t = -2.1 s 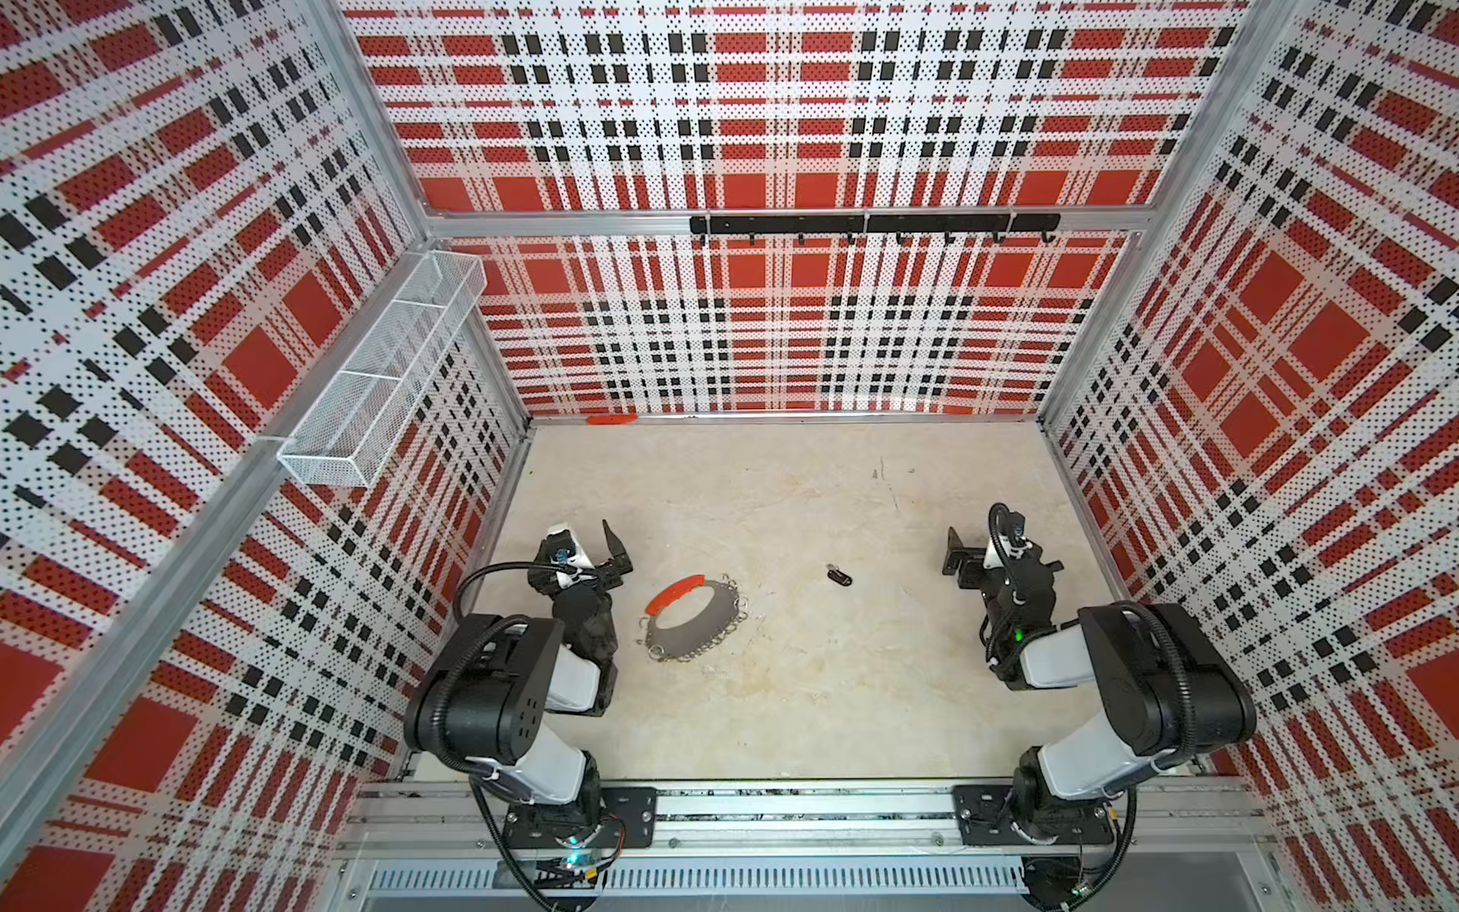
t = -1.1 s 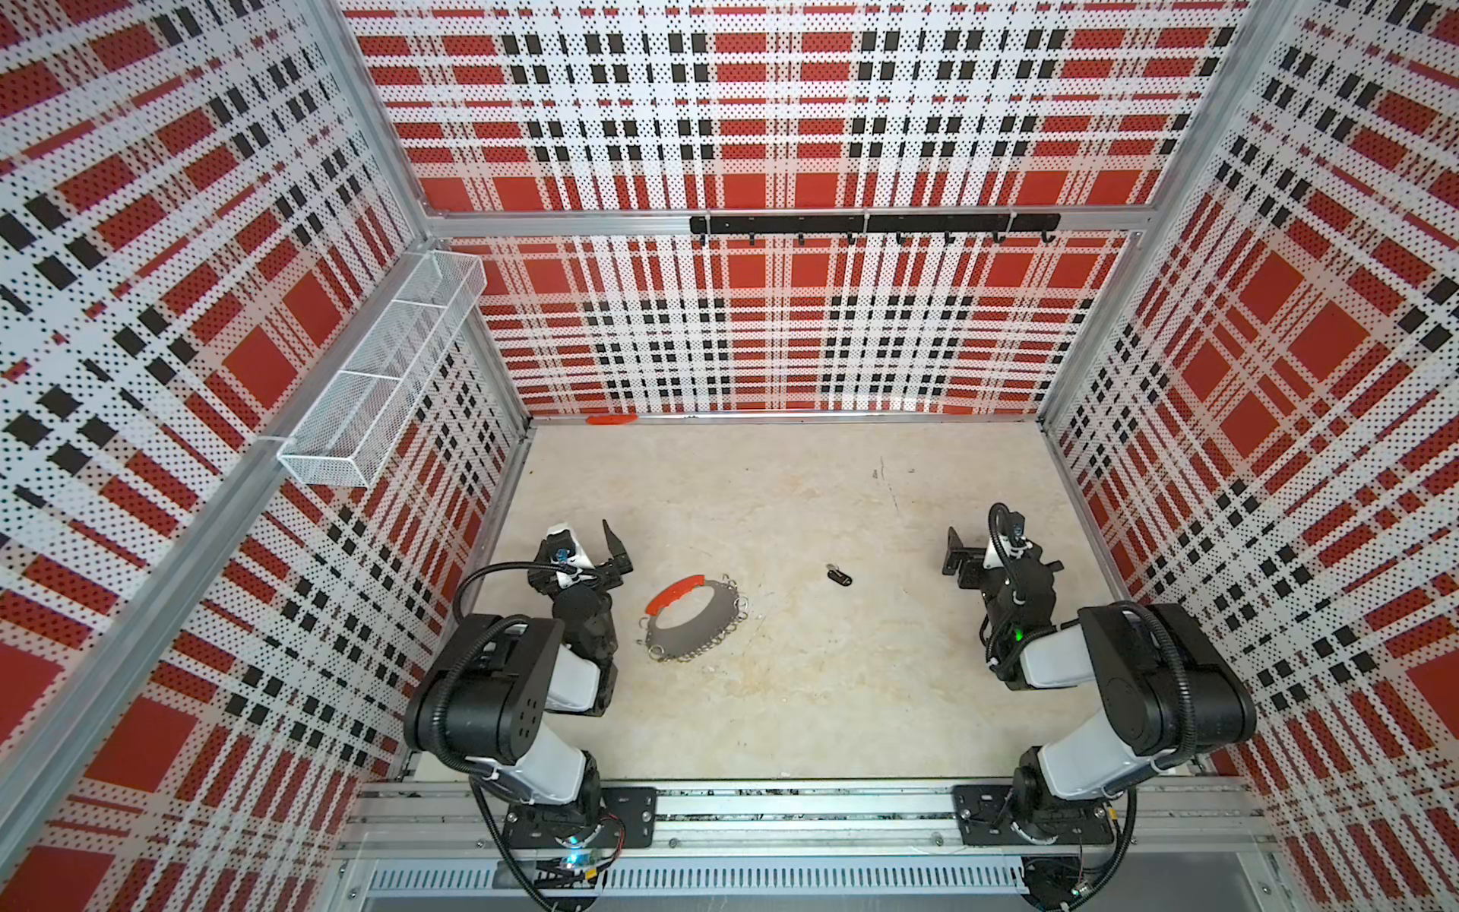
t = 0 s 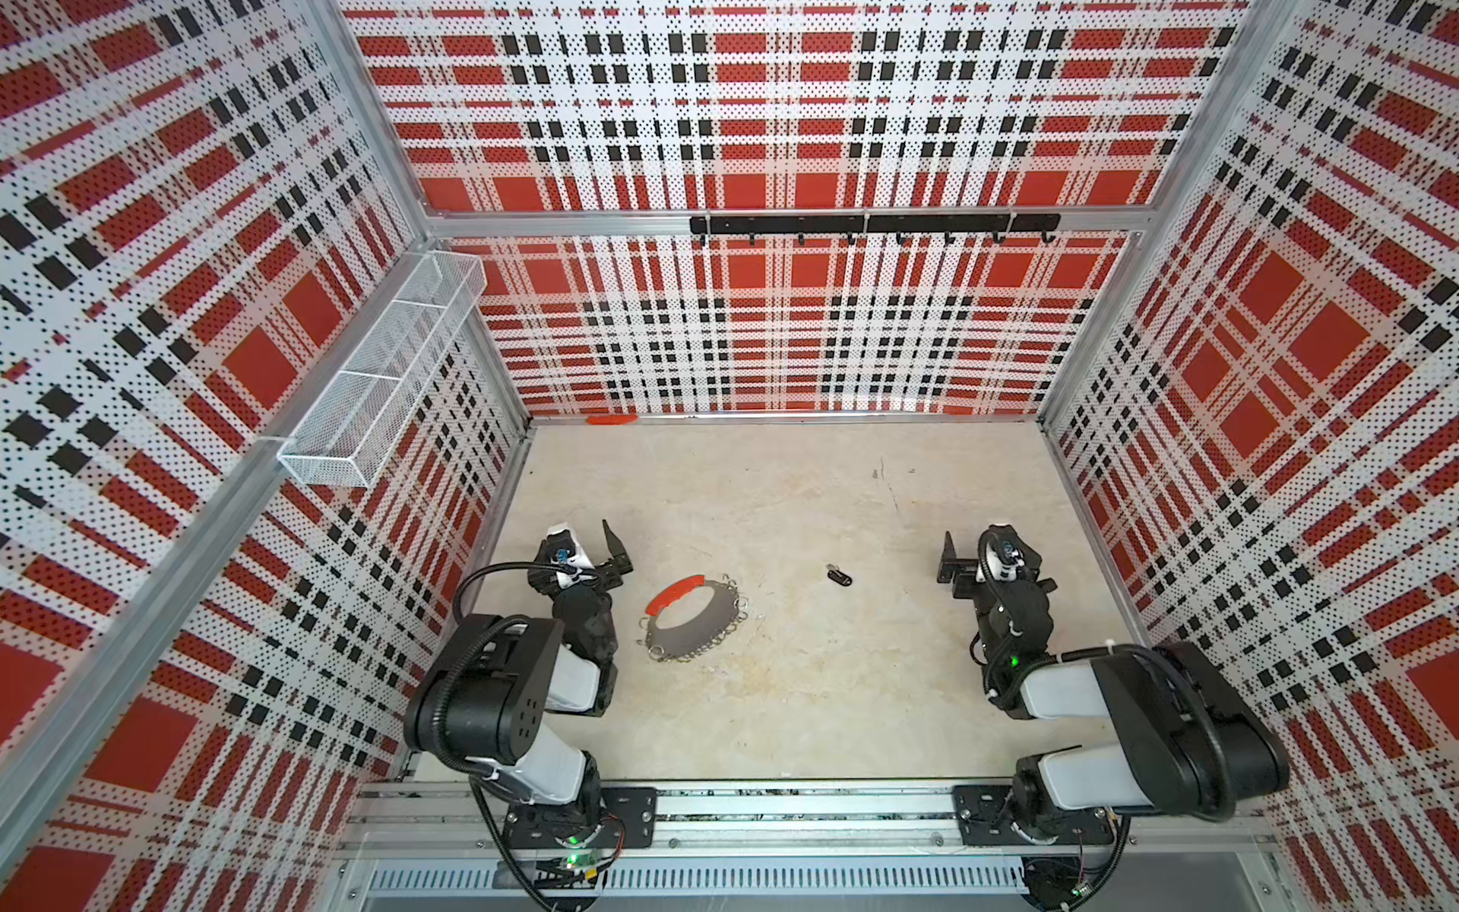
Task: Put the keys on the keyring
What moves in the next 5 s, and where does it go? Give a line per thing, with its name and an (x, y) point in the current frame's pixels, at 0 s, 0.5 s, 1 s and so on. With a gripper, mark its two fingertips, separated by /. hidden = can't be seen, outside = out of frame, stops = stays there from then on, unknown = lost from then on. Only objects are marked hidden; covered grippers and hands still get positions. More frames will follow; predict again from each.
robot's left gripper: (546, 542)/(604, 525) (546, 542)/(604, 525) (583, 508)/(645, 497) (570, 484)/(628, 452) (659, 565)/(698, 547) (689, 585)/(708, 576) (705, 570)/(722, 561) (713, 577)/(725, 571) stops
robot's right gripper: (949, 534)/(1010, 535) (946, 493)/(1002, 514) (906, 550)/(959, 566) (910, 550)/(959, 564) (889, 552)/(929, 560) (891, 549)/(928, 555) (908, 545)/(953, 560) stops

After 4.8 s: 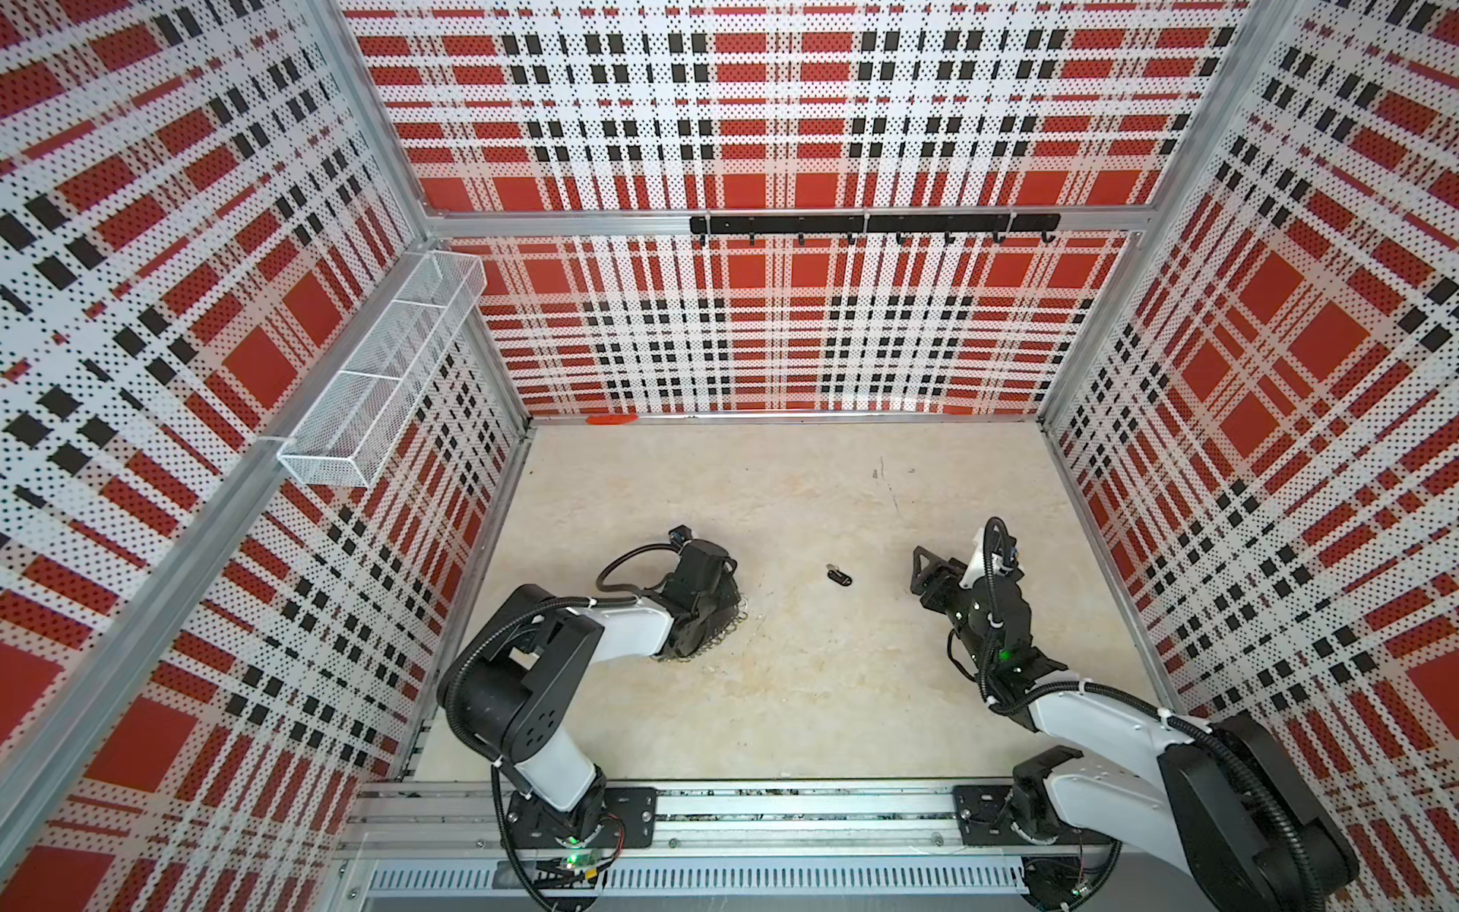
grey keyring plate with red handle: (691, 616) (697, 614) (707, 609) (750, 554) (761, 554) (768, 530) (775, 530) (796, 515) (796, 508) (789, 527) (790, 524)
robot's left gripper: (718, 585)/(726, 581) (725, 583)/(727, 582) (739, 567)/(739, 567) (735, 539)/(736, 539) (762, 526)/(763, 527) (774, 507)/(774, 507) (787, 490)/(787, 490) (790, 480)/(791, 480) stops
robot's right gripper: (918, 549)/(950, 562) (918, 549)/(950, 562) (922, 550)/(960, 564) (922, 539)/(958, 552) (873, 532)/(896, 533) (839, 492)/(847, 490) (799, 475)/(805, 475) (798, 496)/(798, 490) (813, 492)/(823, 486) (814, 482)/(820, 477) (809, 482)/(813, 477)

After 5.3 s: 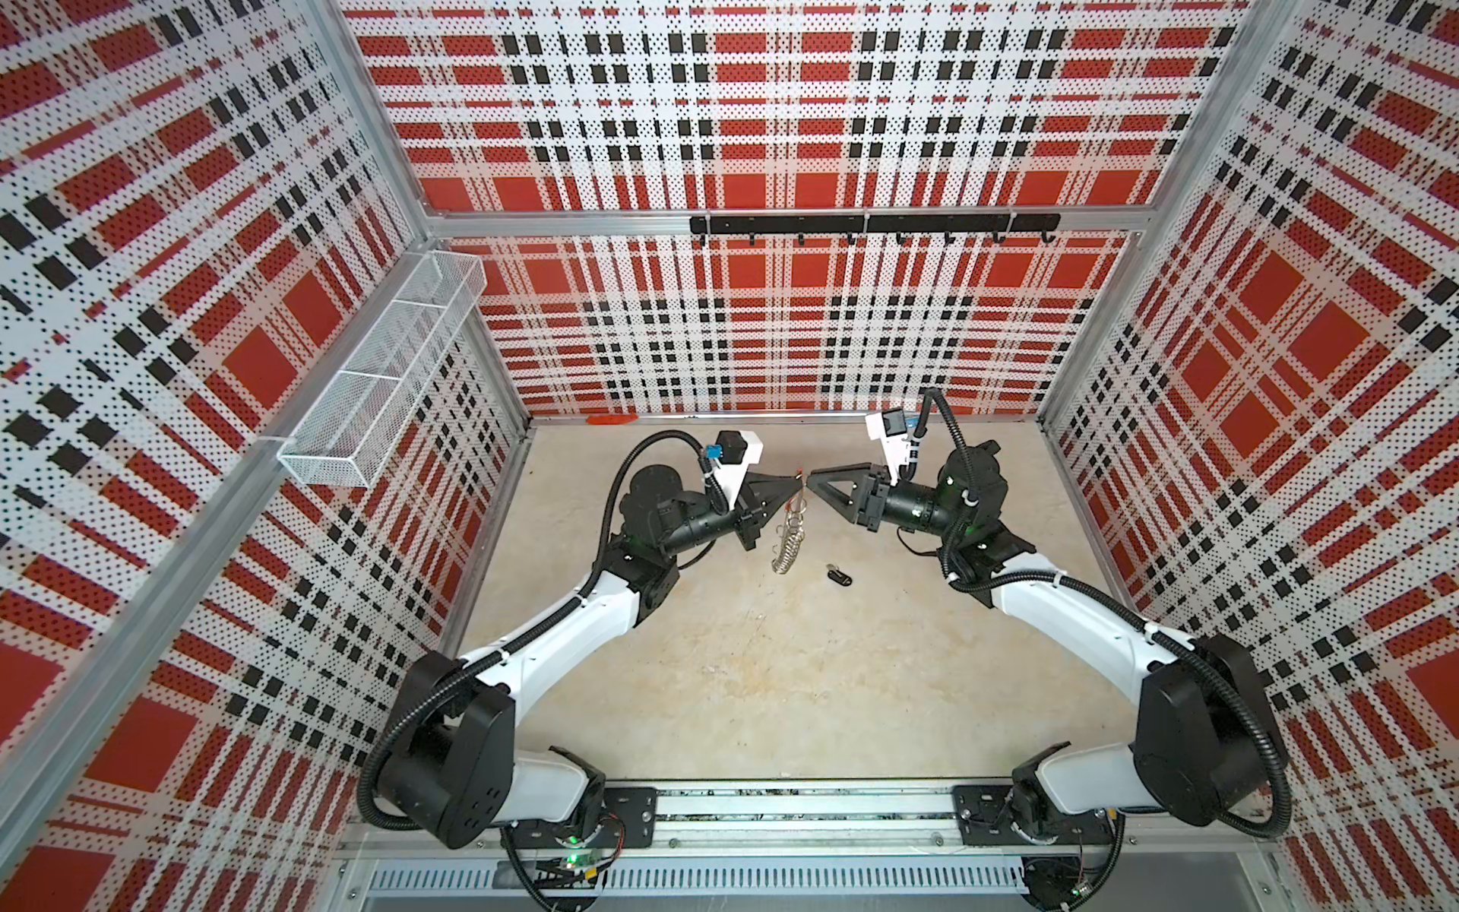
grey keyring plate with red handle: (791, 522) (805, 515) (797, 522) (801, 516) (806, 508) stops
robot's left gripper: (800, 484)/(800, 484) (802, 487)/(802, 487) (803, 482)/(804, 482) (806, 477)/(806, 477) (809, 473)/(809, 473) (806, 467)/(807, 467) (741, 445)/(752, 448) (778, 456)/(785, 460) (797, 458)/(802, 462) (810, 451)/(812, 451) (823, 452)/(823, 452)
robot's right gripper: (808, 482)/(811, 477) (806, 481)/(809, 478) (809, 477)/(809, 475) (811, 473)/(811, 471) (811, 472)/(811, 470) (814, 470)/(814, 469) (811, 465)/(811, 465) (816, 458)/(816, 458) (817, 455)/(817, 455) (816, 455)/(816, 454) (831, 455)/(830, 449)

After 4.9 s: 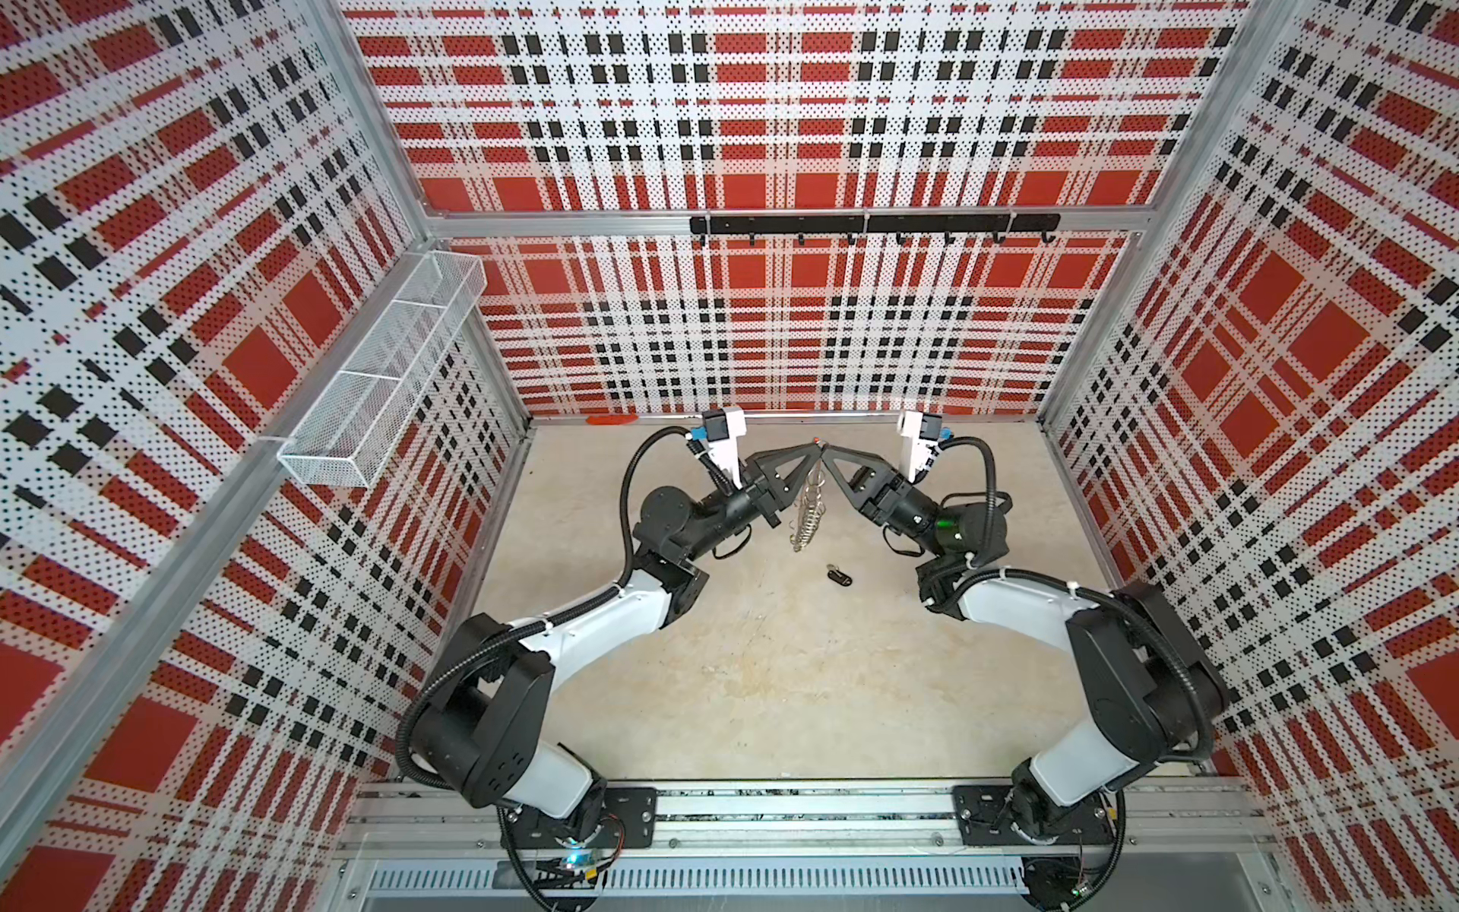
grey keyring plate with red handle: (809, 497) (828, 511) (832, 513) (826, 529) (815, 506) (822, 502) (825, 515) (827, 515) (813, 525) (777, 548) (741, 572)
robot's left gripper: (819, 450)/(819, 450) (824, 473)/(824, 473) (825, 475)/(825, 475) (824, 470)/(827, 473) (811, 463)/(815, 467) (822, 464)/(825, 468) (827, 464)/(828, 465) (827, 464)/(827, 464) (809, 485)/(809, 485) (777, 546)/(778, 547) (744, 552)/(745, 552)
robot's right gripper: (824, 454)/(821, 450) (830, 460)/(836, 450) (828, 477)/(830, 472) (830, 476)/(831, 475) (833, 467)/(832, 466) (835, 464)/(835, 463) (833, 465)/(832, 465) (831, 461)/(831, 460) (847, 464)/(860, 456) (872, 566)/(897, 566) (834, 570)/(860, 571)

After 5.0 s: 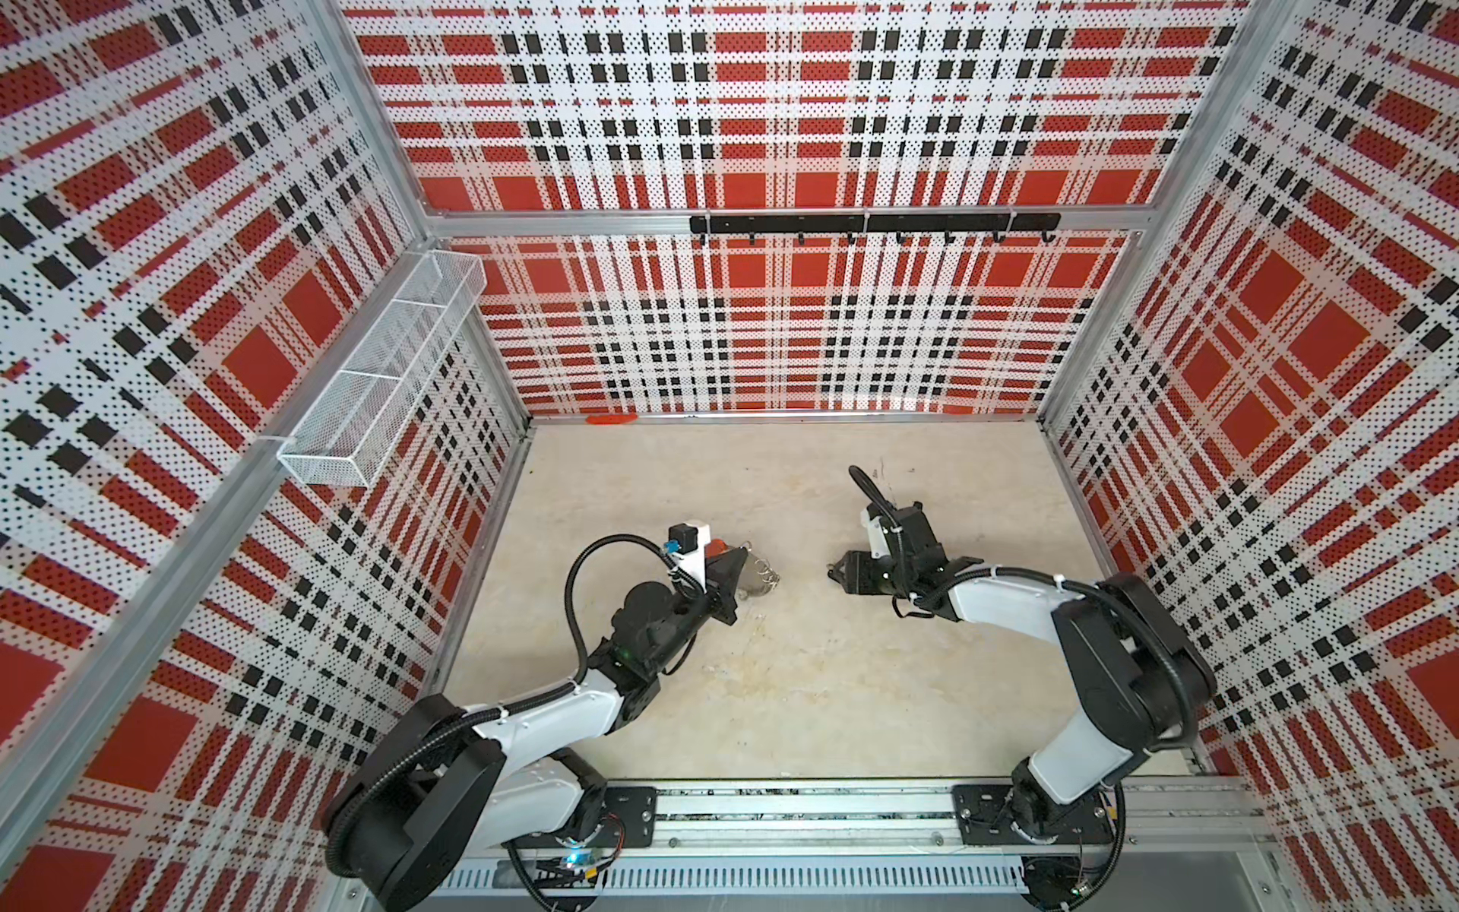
robot's right gripper: (834, 570)/(860, 571) (816, 579)/(834, 581) (841, 568)/(858, 573) (827, 565)/(845, 572) (828, 570)/(832, 570) (809, 564)/(832, 561) (805, 576)/(829, 566) (820, 568)/(830, 564) (829, 539)/(840, 537) (825, 540)/(836, 539) (837, 570)/(847, 569)

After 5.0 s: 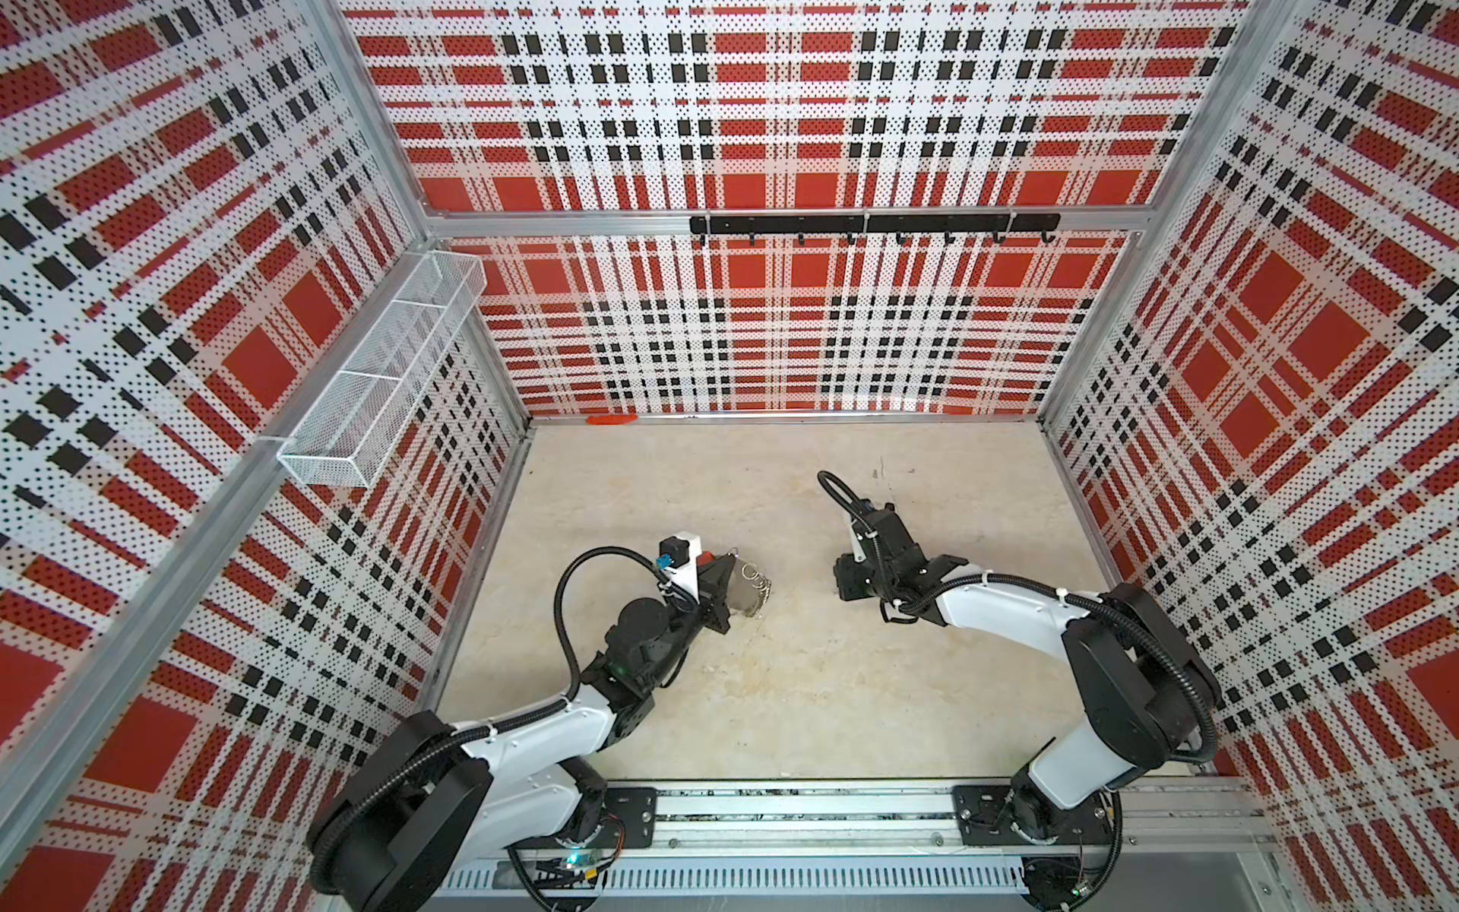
grey keyring plate with red handle: (736, 584) (736, 584) (736, 584) (736, 584) (736, 584) (736, 584) (736, 584) (766, 564) (782, 539) (788, 519) (800, 512)
small key with black tag: hidden (839, 591) (839, 586) (837, 584) (834, 581) (834, 581) (834, 579) (860, 544) (864, 528) (857, 521) (855, 499)
robot's left gripper: (732, 558)/(732, 558) (733, 558)/(733, 559) (733, 558)/(733, 559) (733, 559)/(734, 559) (733, 559)/(734, 559) (734, 558)/(734, 558) (734, 558)/(734, 558) (762, 540)/(762, 541) (790, 510)/(790, 510) (785, 477)/(785, 477) (796, 479)/(797, 479)
robot's right gripper: (837, 570)/(847, 569) (831, 567)/(844, 566) (824, 553)/(846, 551) (846, 591)/(859, 588) (840, 590)/(849, 587) (840, 590)/(846, 588) (841, 587)/(843, 586) (868, 538)/(870, 537) (875, 522)/(876, 522) (861, 511)/(863, 510) (870, 485)/(871, 484)

